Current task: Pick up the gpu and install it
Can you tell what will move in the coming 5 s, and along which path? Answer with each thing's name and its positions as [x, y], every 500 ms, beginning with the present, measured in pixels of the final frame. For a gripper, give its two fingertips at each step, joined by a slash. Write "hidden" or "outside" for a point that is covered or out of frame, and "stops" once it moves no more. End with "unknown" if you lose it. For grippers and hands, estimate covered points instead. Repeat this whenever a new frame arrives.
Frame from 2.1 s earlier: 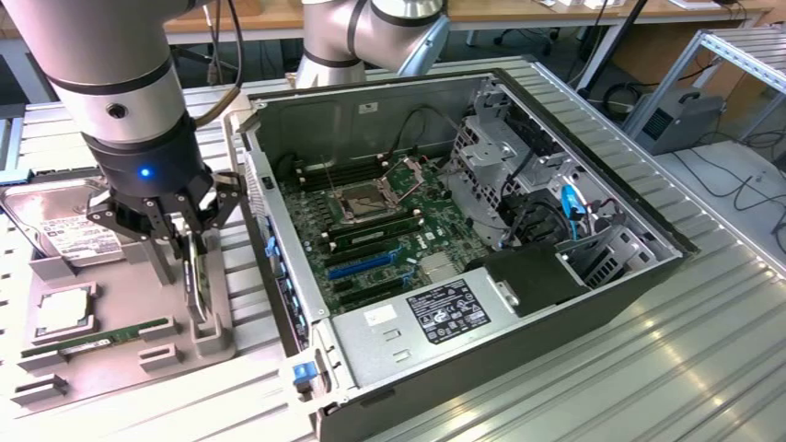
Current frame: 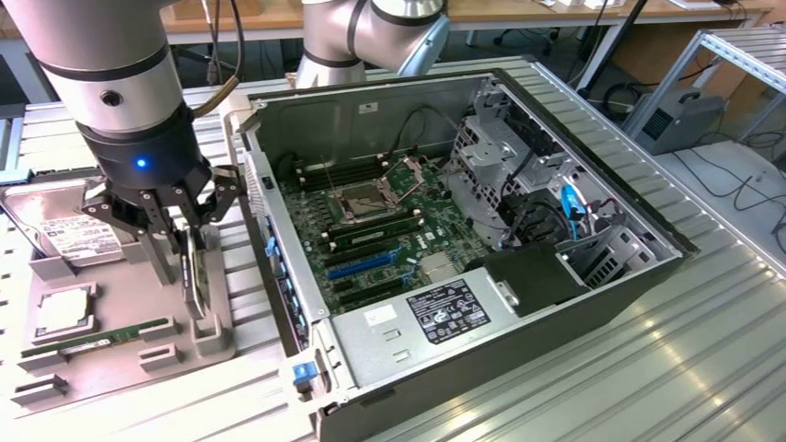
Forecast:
gripper: [199, 243]/[182, 246] [199, 243]/[182, 246] [198, 238]/[180, 241] [197, 237]/[180, 241] [197, 235]/[179, 238] [196, 232]/[178, 236] stops

